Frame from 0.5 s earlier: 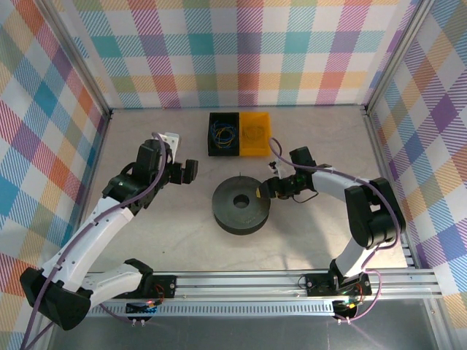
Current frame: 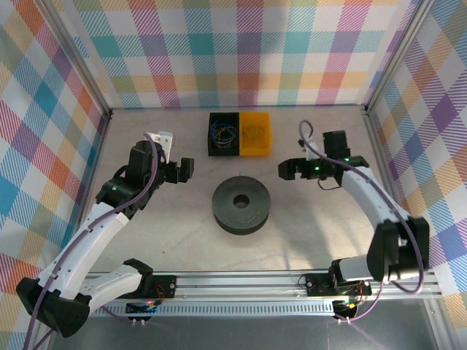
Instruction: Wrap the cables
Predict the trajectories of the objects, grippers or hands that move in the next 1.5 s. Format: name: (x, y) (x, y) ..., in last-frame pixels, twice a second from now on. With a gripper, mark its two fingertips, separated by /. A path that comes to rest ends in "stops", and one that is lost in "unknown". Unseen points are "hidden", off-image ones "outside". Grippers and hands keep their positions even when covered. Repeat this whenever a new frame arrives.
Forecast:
robot's left gripper: (156, 153)/(186, 159) (143, 163)/(172, 163) (134, 173)/(161, 167) (139, 178)/(164, 174)
robot's right gripper: (279, 172)/(298, 169) (302, 174)/(328, 167) (308, 172)/(334, 168) (307, 174)/(331, 172)

